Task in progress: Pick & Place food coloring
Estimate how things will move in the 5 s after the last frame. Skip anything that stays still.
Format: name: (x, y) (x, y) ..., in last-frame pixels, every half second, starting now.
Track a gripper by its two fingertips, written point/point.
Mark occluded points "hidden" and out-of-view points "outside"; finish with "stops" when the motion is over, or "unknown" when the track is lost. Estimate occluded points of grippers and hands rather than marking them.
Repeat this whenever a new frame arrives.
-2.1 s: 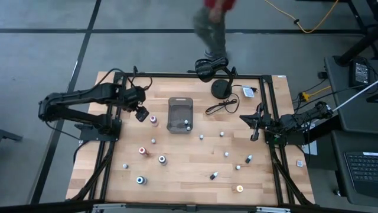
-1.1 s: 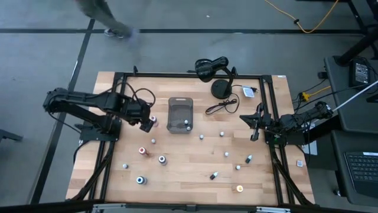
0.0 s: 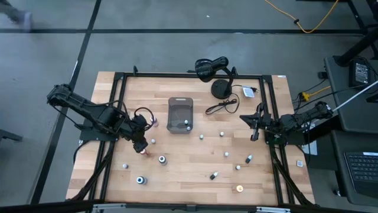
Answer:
robot's left gripper: (140, 135)/(146, 143) (139, 138)/(144, 146) (142, 138)/(147, 147) (151, 136)/(157, 145) (152, 135)/(158, 142) (149, 136)/(155, 143) (152, 138)/(159, 146) (151, 137)/(157, 144) (151, 137)/(157, 144) (152, 138)/(156, 143) (155, 140)/(157, 143)

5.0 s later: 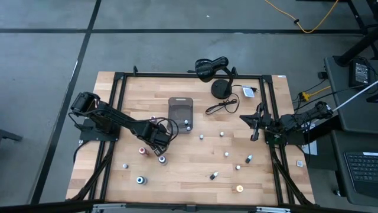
robot's left gripper: (155, 140)/(157, 143) (154, 141)/(156, 144) (153, 138)/(155, 140) (147, 134)/(148, 136) (142, 132)/(143, 134) (140, 131)/(141, 133) (144, 126)/(145, 128) (152, 120)/(153, 122) (163, 116)/(164, 118) (172, 117)/(173, 119) (179, 121)/(179, 123)

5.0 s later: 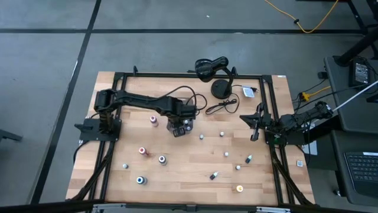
robot's left gripper: (179, 121)/(179, 123) (181, 123)/(181, 125) (182, 125)/(182, 128) (182, 124)/(183, 129) (182, 121)/(183, 128) (177, 110)/(180, 118) (171, 102)/(175, 109) (161, 102)/(166, 111) (146, 102)/(153, 109) (137, 110)/(144, 116) (137, 119)/(143, 126)

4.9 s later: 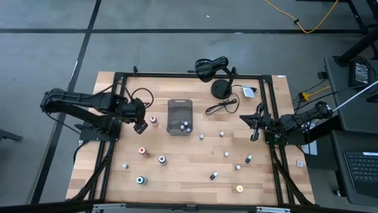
robot's left gripper: (137, 117)/(144, 124) (134, 132)/(138, 141) (130, 143)/(131, 153) (126, 147)/(129, 158) (123, 153)/(129, 162) (123, 158)/(131, 165) (122, 161)/(129, 169) (123, 160)/(126, 171) (125, 162)/(127, 173) stops

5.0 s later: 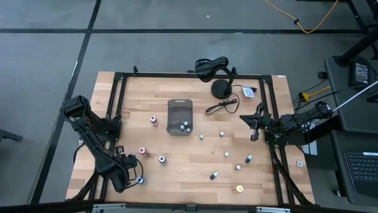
robot's left gripper: (125, 163)/(126, 170) (124, 166)/(124, 168) (124, 166)/(124, 169) (124, 167)/(125, 170) (126, 165)/(127, 172) (127, 166)/(128, 173) (126, 167)/(127, 171) (126, 168)/(126, 170) (125, 163)/(126, 165) (131, 151)/(131, 153) (145, 137)/(146, 139)

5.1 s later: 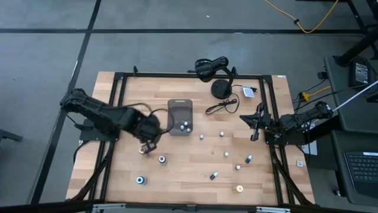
robot's left gripper: (148, 133)/(149, 135) (166, 119)/(167, 121) (178, 115)/(179, 116) (182, 117)/(183, 119) (186, 118)/(186, 120) (185, 119)/(186, 121) (184, 118)/(185, 123) (184, 114)/(186, 123) (185, 115)/(186, 125) (181, 127)/(180, 137) (174, 140)/(173, 150)

